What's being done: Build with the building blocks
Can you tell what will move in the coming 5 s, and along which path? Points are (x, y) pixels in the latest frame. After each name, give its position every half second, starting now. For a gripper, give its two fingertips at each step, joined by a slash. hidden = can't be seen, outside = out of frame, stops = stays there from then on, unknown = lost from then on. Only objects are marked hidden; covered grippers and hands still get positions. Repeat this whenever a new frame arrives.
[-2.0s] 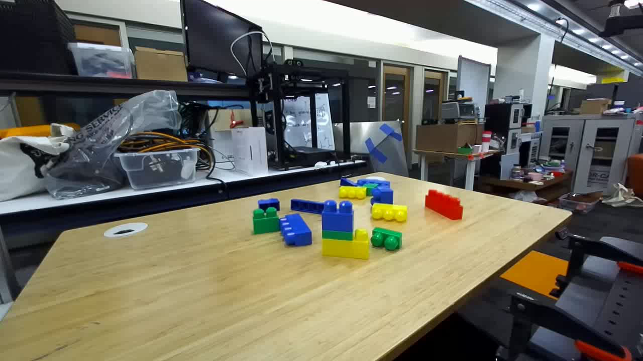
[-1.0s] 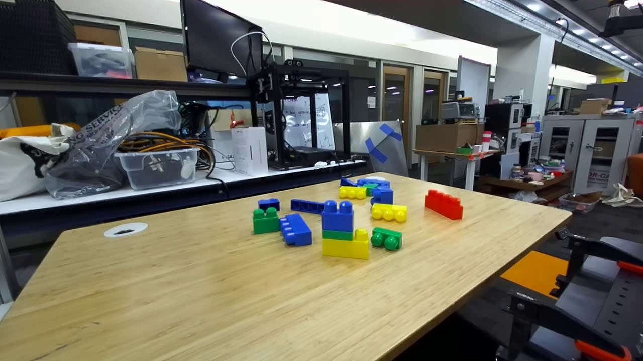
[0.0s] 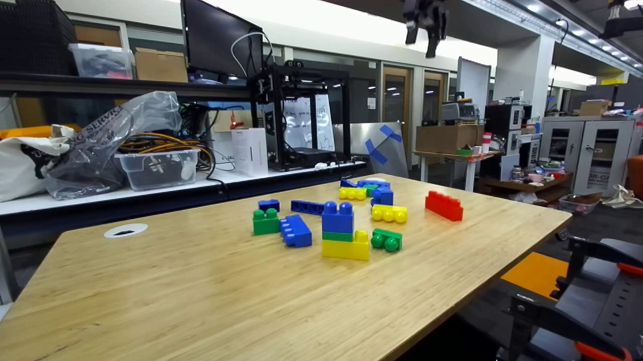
gripper: (429, 55)/(412, 43) (428, 54)/(411, 42) (422, 75)/(404, 65) (403, 117)/(392, 109) (398, 129)/(391, 123) (397, 129)/(391, 123) (376, 156)/(373, 156) (368, 180)/(369, 183) (372, 181)/(375, 184) (376, 180)/(380, 179) (373, 179)/(377, 178)

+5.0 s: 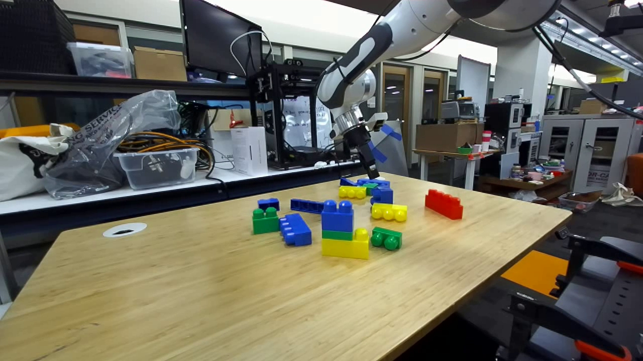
gripper: (373, 179)/(377, 178) (374, 183)/(377, 182) (374, 182)/(378, 181) (362, 180)/(368, 183) (376, 194)/(385, 202) (381, 189)/(393, 199) (382, 177)/(392, 187) (384, 172)/(383, 180) (392, 189)/(381, 195) (389, 192)/(375, 197) (391, 192)/(379, 200)

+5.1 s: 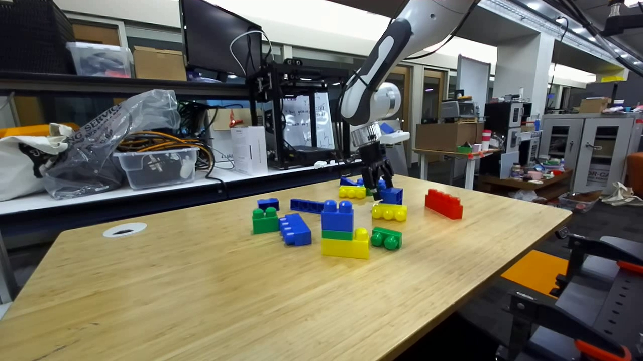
blue square block: (391, 197) (390, 196) (387, 196) (365, 175) (365, 171) (364, 177) (353, 180) (355, 189) (350, 199) (349, 205) (350, 209)
gripper: (390, 192)/(379, 200) (390, 195)/(384, 202) (387, 194)/(383, 200) (354, 161)/(352, 167) (365, 166)/(370, 171) (356, 170)/(366, 174) (346, 175)/(362, 178) (347, 187)/(366, 186) (340, 200)/(359, 199) stops

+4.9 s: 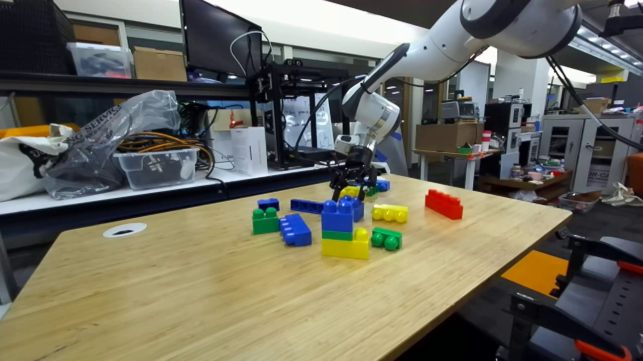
blue, green and yellow block stack: (343, 232) (343, 232) (343, 232) (343, 232) (343, 232) (343, 232) (343, 232) (343, 231) (345, 225) (345, 204) (350, 169)
gripper: (336, 202)/(361, 201) (331, 188)/(350, 187) (327, 156)/(340, 153) (325, 168)/(327, 165) (350, 189)/(349, 196) (351, 195)/(353, 209) (344, 202)/(345, 218) (347, 212)/(347, 229) (347, 221)/(347, 230) (346, 200)/(345, 206) (353, 164)/(351, 168)

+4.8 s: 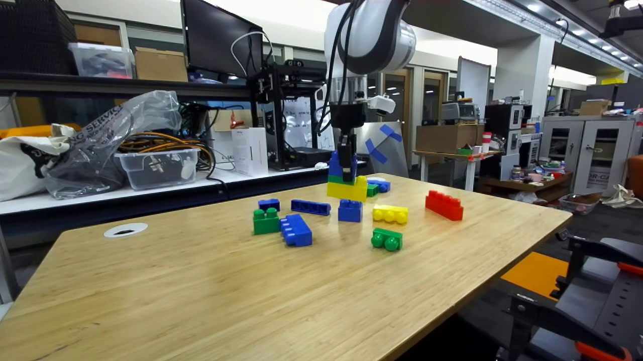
blue square block: (350, 209) (350, 209) (350, 209) (350, 209) (350, 209) (349, 209) (346, 210) (345, 212) (345, 215) (346, 218) (350, 222)
blue, green and yellow block stack: (346, 178) (357, 157) (357, 162) (356, 170) (355, 177) (355, 178) (351, 179) (350, 180) (351, 182) (353, 184) (356, 190)
gripper: (348, 175)/(347, 180) (360, 154)/(358, 157) (359, 160)/(359, 163) (359, 169)/(358, 172) (357, 177)/(356, 179) (358, 178)/(357, 180) (353, 180)/(353, 182) (353, 181)/(352, 183) (353, 183)/(351, 185) (356, 185)/(352, 187) (365, 187)/(358, 190)

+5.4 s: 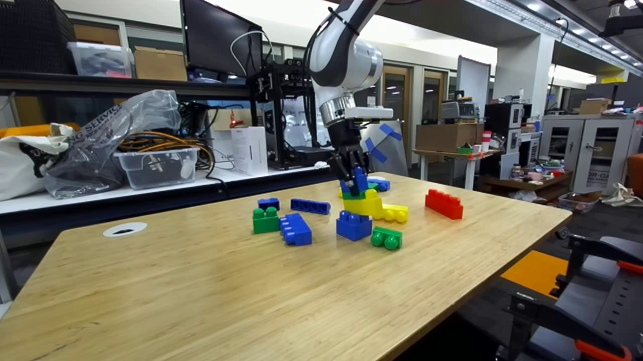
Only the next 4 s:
blue square block: (354, 226) (337, 214) (338, 213) (344, 216) (349, 218) stops
blue, green and yellow block stack: (359, 195) (345, 192) (346, 192) (353, 193) stops
gripper: (365, 193)/(356, 196) (349, 191)/(340, 193) (349, 189)/(341, 191) (358, 192)/(351, 194) (366, 193)/(355, 197) (366, 180)/(350, 187) (365, 143)/(351, 149) (379, 101)/(372, 100) (389, 89)/(380, 81)

